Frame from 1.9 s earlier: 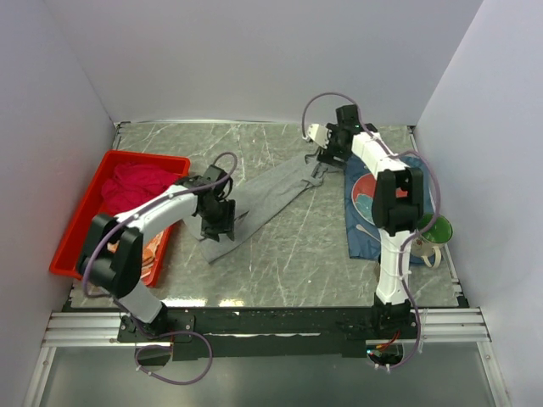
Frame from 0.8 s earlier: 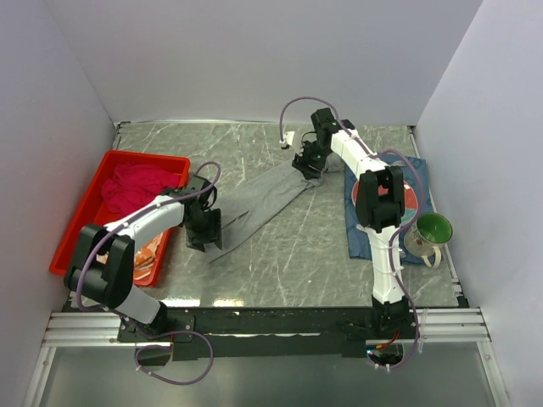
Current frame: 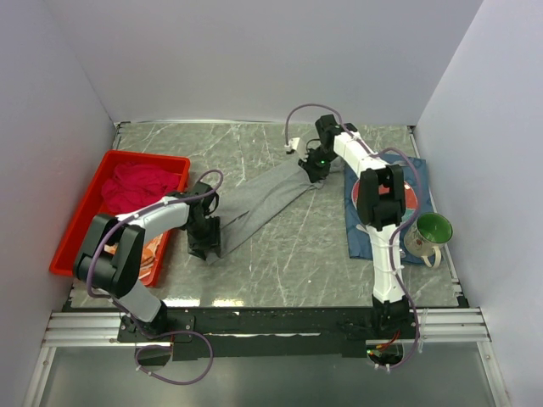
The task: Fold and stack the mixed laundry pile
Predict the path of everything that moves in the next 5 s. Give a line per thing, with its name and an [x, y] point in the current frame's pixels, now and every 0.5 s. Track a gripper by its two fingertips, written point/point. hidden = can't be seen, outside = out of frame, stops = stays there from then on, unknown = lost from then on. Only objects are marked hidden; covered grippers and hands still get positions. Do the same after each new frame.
grey tank top: [256, 202] [256, 202] [256, 202] [256, 202] [258, 201] [260, 200] [260, 200] [260, 200] [260, 200] [260, 202] [278, 219]
robot's left gripper: [206, 258]/[220, 256] [205, 258]/[220, 255] [206, 256]/[221, 253] [207, 254]/[222, 252] [208, 254]/[219, 252] [207, 253]/[219, 251] [205, 235]/[222, 232] [159, 202]/[186, 190] [146, 203]/[174, 188] [150, 205]/[177, 190] [196, 198]/[220, 189]
robot's right gripper: [312, 182]/[312, 182] [329, 191]/[330, 191] [309, 177]/[312, 171] [309, 182]/[309, 181] [320, 188]/[320, 188] [328, 193]/[328, 193] [316, 175]/[321, 166] [254, 239]/[245, 221] [239, 250]/[230, 231] [234, 247]/[234, 247] [286, 275]/[286, 275]

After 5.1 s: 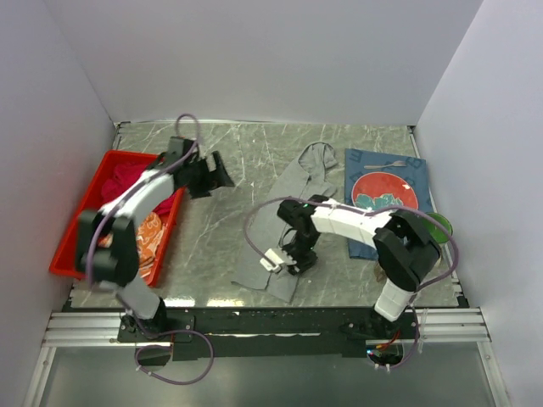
grey tank top: [284, 225] [284, 225] [279, 223] [268, 218] [265, 212] stops
robot's left gripper: [212, 194]/[234, 185] [272, 171]/[289, 165] [293, 172]/[293, 172] [240, 166]/[242, 164] [219, 143]/[240, 143] [231, 218]/[243, 245] [243, 256]/[244, 285] [243, 263]/[244, 288] [228, 240]/[235, 268] [234, 253]/[236, 279] [238, 259]/[237, 287]
robot's right gripper: [299, 276]/[294, 270] [324, 205]/[326, 189] [326, 189]/[333, 178] [323, 183]/[332, 176] [301, 238]/[294, 214] [304, 285]/[290, 265] [295, 287]/[286, 266] [297, 282]/[293, 271] [288, 277]/[288, 276] stops

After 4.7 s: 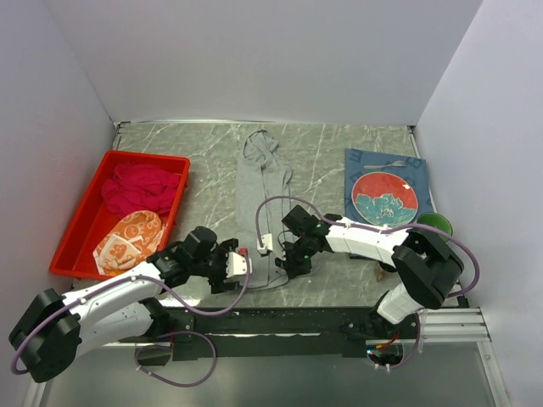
grey tank top: [265, 212] [265, 214] [265, 214] [265, 208] [263, 193] [263, 184] stops
robot's left gripper: [237, 258]/[237, 284] [244, 269]/[240, 298] [244, 275]/[243, 285] [247, 267]/[247, 267] [243, 210]/[243, 210] [244, 177]/[244, 177] [244, 171]/[244, 171] [239, 161]/[249, 169] [224, 179]/[238, 185] [235, 207]/[246, 211] [241, 205]/[249, 208]
robot's right gripper: [289, 276]/[289, 276] [290, 277]/[290, 277] [291, 278]/[291, 277] [289, 267]/[289, 266] [284, 215]/[284, 214] [282, 188]/[282, 187] [282, 177]/[282, 177] [279, 171]/[286, 160] [289, 188]/[299, 181] [286, 211]/[294, 207] [285, 214]/[292, 212]

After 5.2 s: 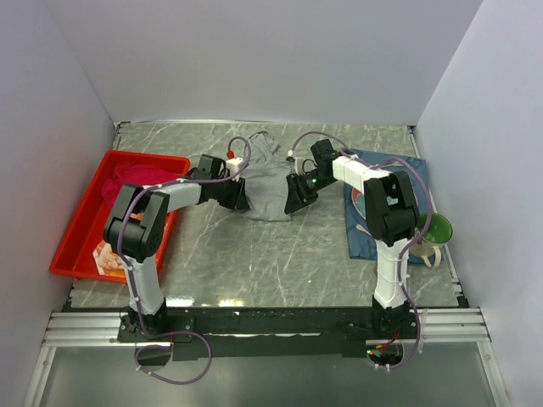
grey tank top: [264, 181] [263, 183] [261, 188] [266, 197] [266, 198] [266, 198] [266, 197] [266, 197] [268, 211] [267, 190] [266, 175]
robot's left gripper: [245, 206]/[249, 208] [244, 214]/[244, 214] [241, 225]/[242, 225] [235, 230]/[242, 231] [235, 211]/[246, 233] [255, 231]/[257, 251] [248, 226]/[251, 244] [247, 229]/[248, 230] [252, 246]/[252, 247] [246, 198]/[246, 199] [244, 160]/[244, 161]
robot's right gripper: [285, 212]/[291, 211] [287, 214]/[291, 213] [290, 216]/[290, 216] [298, 232]/[298, 232] [302, 227]/[304, 206] [295, 244]/[288, 223] [296, 236]/[294, 224] [298, 227]/[298, 227] [291, 246]/[291, 246] [287, 189]/[287, 189] [283, 160]/[283, 160]

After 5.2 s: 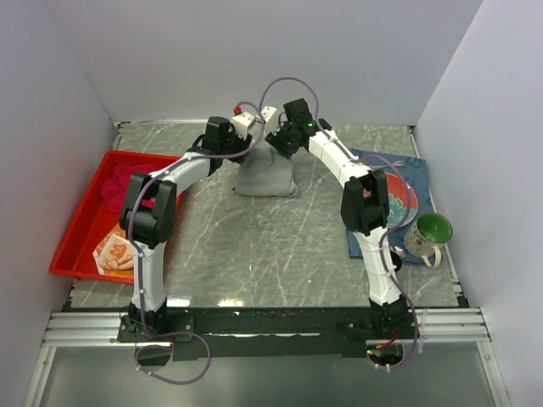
grey tank top: [266, 170] [266, 173] [266, 173] [267, 173] [269, 174] [244, 165] [196, 146] [180, 141] stops
robot's left gripper: [240, 148]/[247, 153] [222, 126]/[240, 125] [247, 179]/[262, 174] [234, 160]/[254, 154] [252, 175]/[263, 172] [234, 160]/[234, 160] [177, 145]/[177, 145] [138, 140]/[156, 127] [113, 148]/[136, 132] [146, 209]/[161, 190] [150, 185]/[154, 181]
robot's right gripper: [280, 154]/[286, 145] [287, 145]/[287, 145] [284, 192]/[284, 192] [289, 193]/[291, 192] [295, 186]/[297, 185] [302, 184]/[304, 184] [302, 185]/[304, 184] [303, 186]/[306, 184] [299, 175]/[309, 160] [278, 211]/[284, 196] [280, 214]/[286, 199]

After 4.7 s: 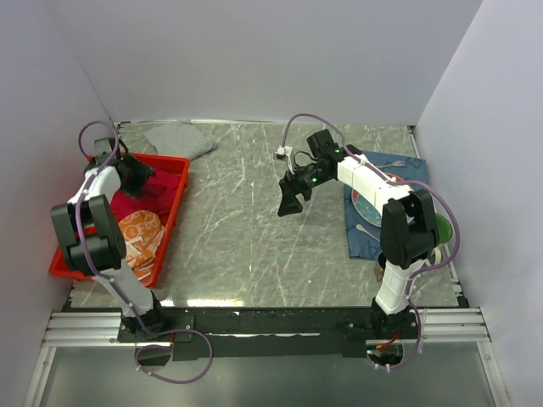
crimson shirt: [143, 192] [143, 192] [139, 184] [172, 138] [222, 166] [259, 203] [259, 203] [260, 202] [261, 200] [271, 113] [319, 147]
robot's left gripper: [146, 192]/[155, 177] [152, 185]/[153, 184] [135, 153]/[135, 153] [155, 60]/[155, 60] [259, 66]/[259, 66] [251, 147]/[276, 145] [243, 198]/[258, 194] [255, 209]/[273, 203] [261, 206]/[261, 206] [236, 99]/[236, 99] [291, 86]/[292, 87]
robot's right gripper: [278, 214]/[284, 199] [281, 213]/[288, 198] [283, 210]/[290, 195] [281, 193]/[288, 176] [299, 171]/[306, 151] [309, 195]/[317, 176] [289, 177]/[288, 152] [278, 179]/[276, 169] [282, 168]/[282, 168] [320, 65]/[320, 65] outside

